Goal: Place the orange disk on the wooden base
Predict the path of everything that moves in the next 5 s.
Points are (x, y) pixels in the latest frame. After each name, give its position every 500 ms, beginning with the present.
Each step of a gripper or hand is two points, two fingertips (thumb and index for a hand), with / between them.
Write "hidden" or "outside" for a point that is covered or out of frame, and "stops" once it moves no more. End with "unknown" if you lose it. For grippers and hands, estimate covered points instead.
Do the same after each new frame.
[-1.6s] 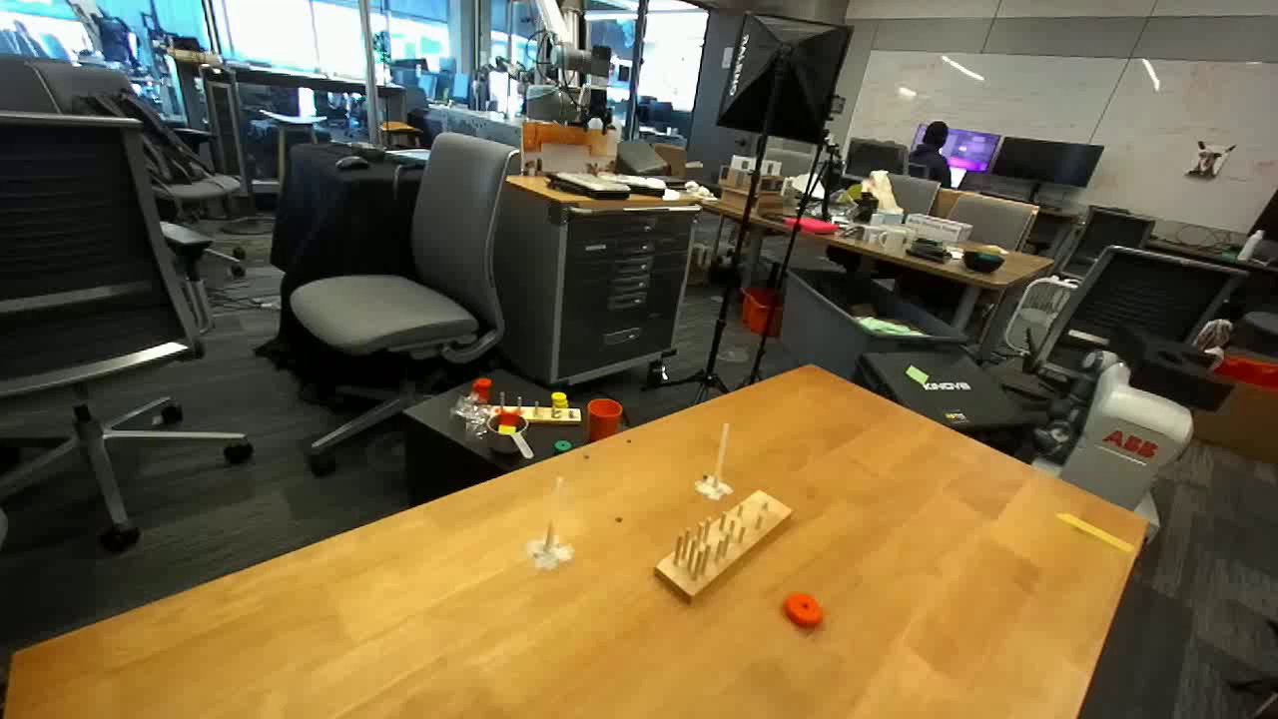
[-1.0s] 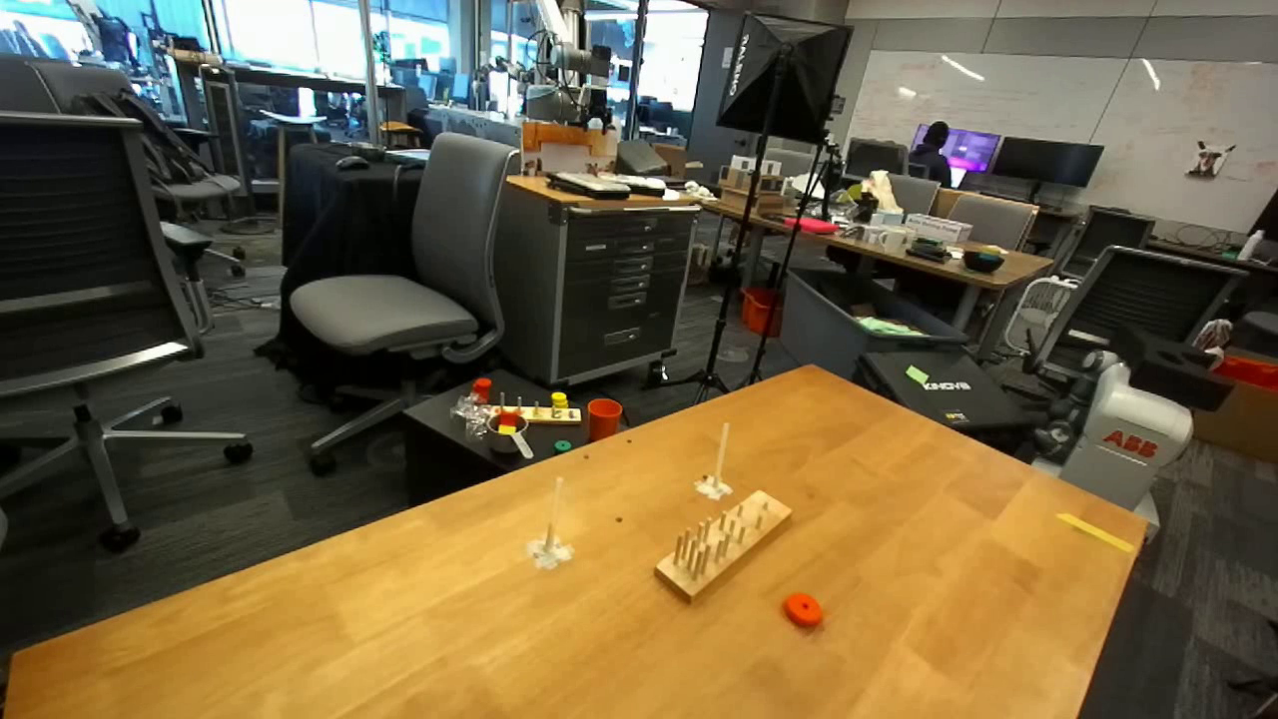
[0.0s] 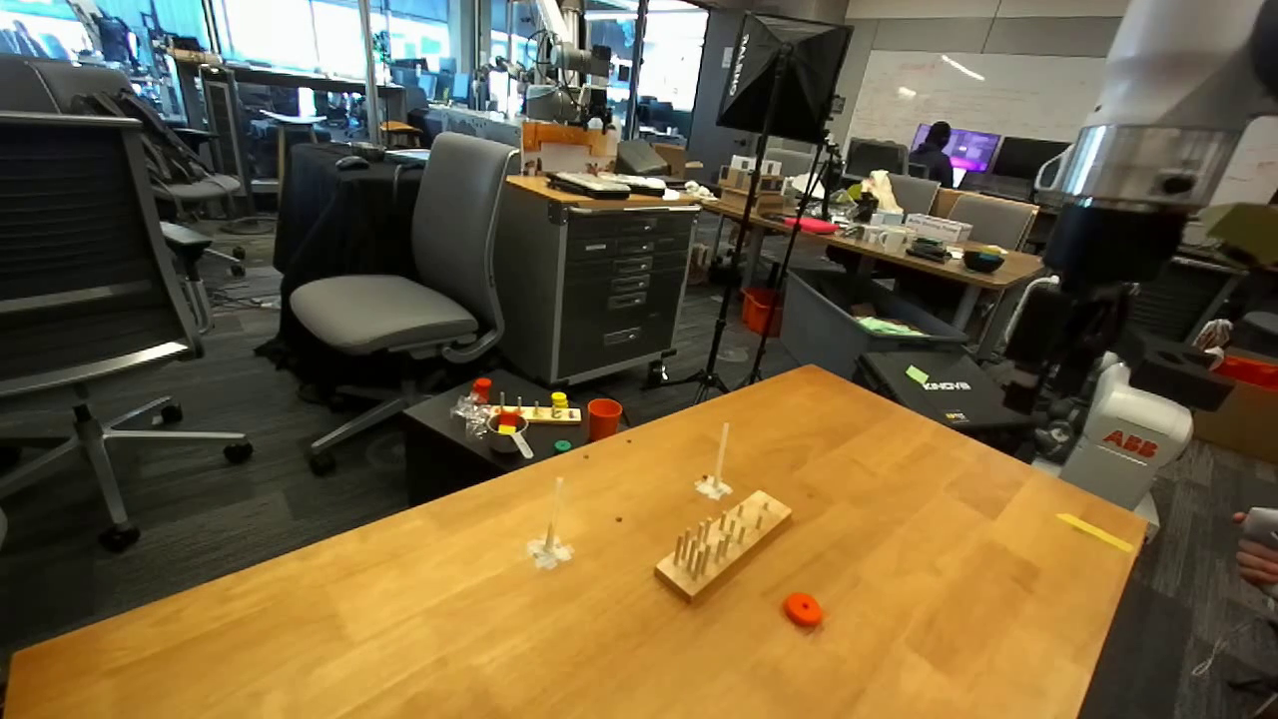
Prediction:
orange disk: (803, 609) (803, 609) (803, 609) (803, 609) (803, 609) (803, 609) (805, 611) (805, 575) (802, 534) (799, 514) (782, 507)
human hand: (1266, 523)/(1236, 517) (1269, 498)/(1245, 493) (1273, 473)/(1254, 469) (1265, 474)/(1241, 468) (1257, 487)/(1229, 482) (1261, 492)/(1234, 492) (1276, 493)/(1256, 503) (1264, 455)/(1241, 449) (1241, 442)/(1210, 435) (1198, 449)/(1166, 449) (1176, 456)/(1141, 454)
gripper: (1062, 391)/(1018, 409) (965, 463)/(913, 484) (958, 488)/(907, 512) (904, 552)/(854, 585) (848, 580)/(798, 618) (820, 593)/(779, 624) (813, 602)/(788, 616) (820, 577)/(794, 587) (812, 527)/(786, 536) (814, 508)/(788, 516) (793, 500)/(767, 509)

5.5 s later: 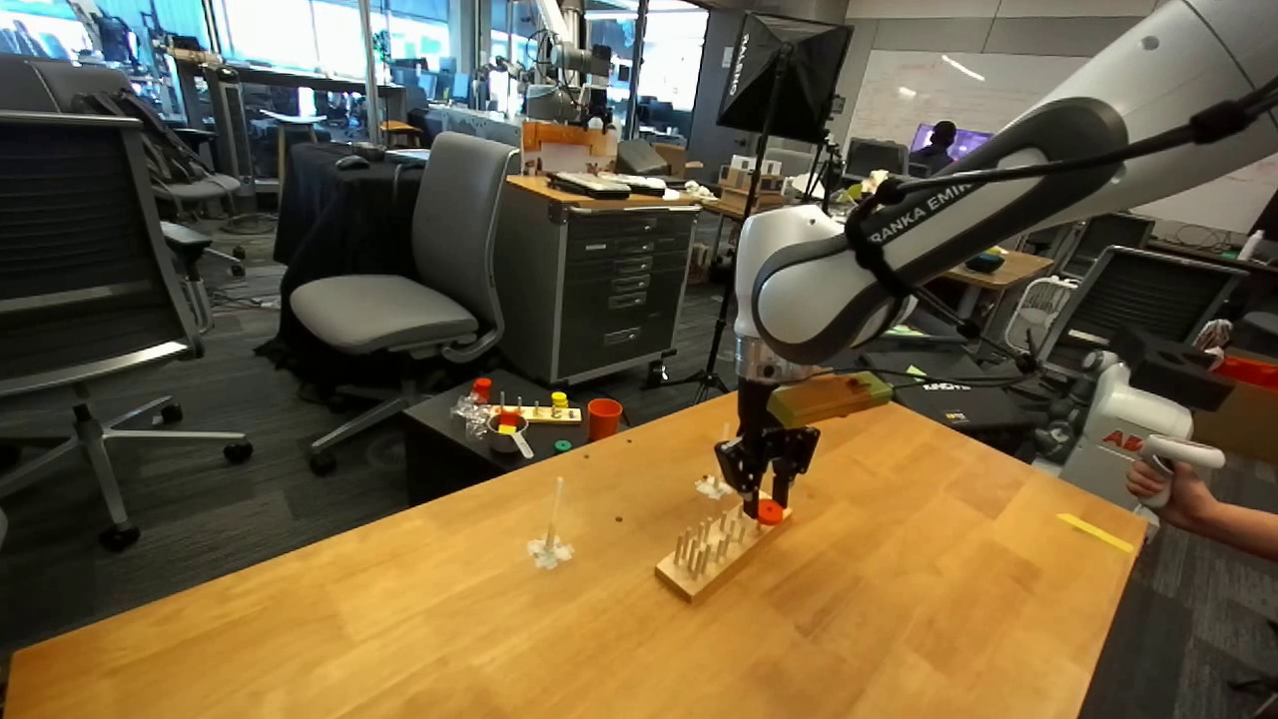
human hand: (1174, 463)/(1138, 465) (1185, 470)/(1150, 475) (1197, 473)/(1163, 480) (1201, 471)/(1166, 475) (1204, 457)/(1171, 465) (1206, 443)/(1176, 451) (1213, 439)/(1181, 447) (1219, 448)/(1187, 456) (1223, 455)/(1191, 462) (1226, 463)/(1194, 469) (1217, 457)/(1185, 463)

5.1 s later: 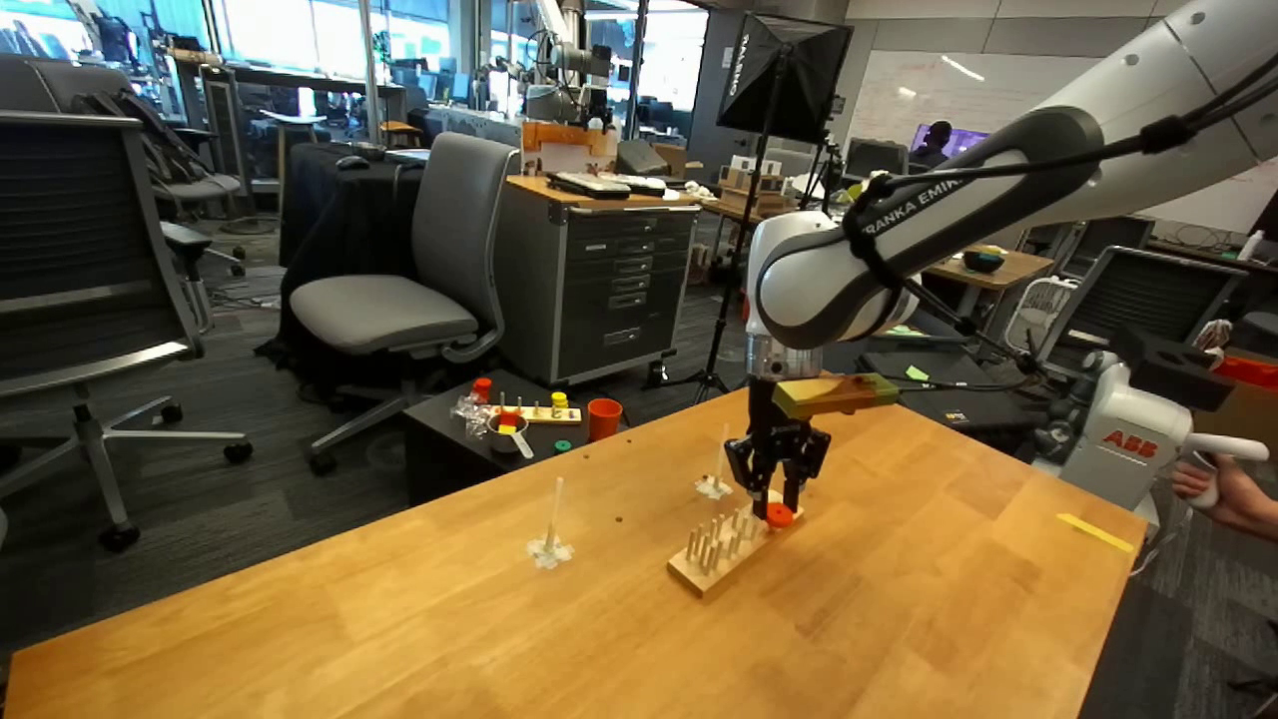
human hand: (1214, 455)/(1182, 461) (1212, 443)/(1180, 453) (1209, 442)/(1178, 452) (1204, 448)/(1174, 458) (1204, 453)/(1174, 462) (1204, 457)/(1174, 465) (1200, 453)/(1170, 463) (1196, 452)/(1166, 461) (1193, 455)/(1162, 461) (1189, 457)/(1157, 461) (1180, 459)/(1148, 463)

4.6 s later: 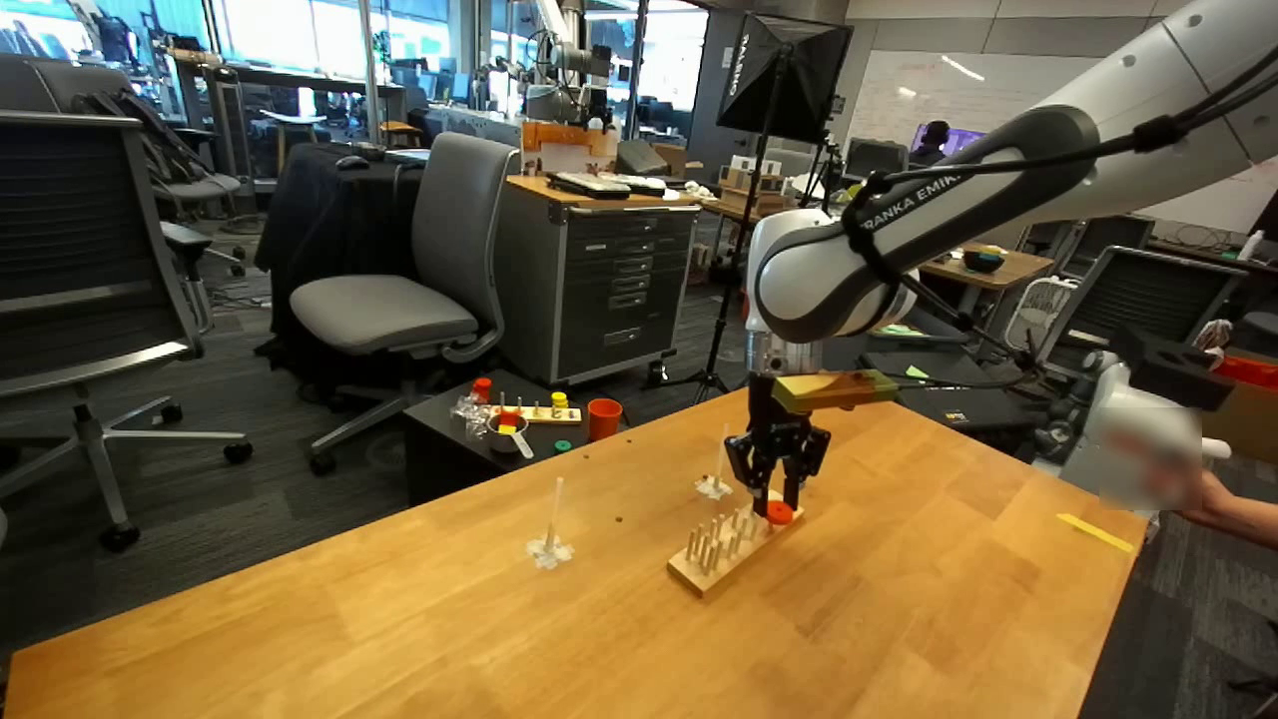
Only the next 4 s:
human hand: (1188, 457)/(1156, 461) (1178, 460)/(1146, 464) (1168, 455)/(1137, 461) (1172, 455)/(1141, 461) (1174, 461)/(1142, 467) (1184, 448)/(1152, 454) (1204, 421)/(1172, 427) (1214, 407)/(1182, 413) outside
gripper: (791, 508)/(764, 514) (791, 507)/(765, 512) (790, 508)/(764, 513) (783, 498)/(757, 503) (786, 504)/(760, 509) (788, 512)/(761, 518) (788, 520)/(762, 526) (787, 482)/(731, 494) (774, 391)/(716, 410)

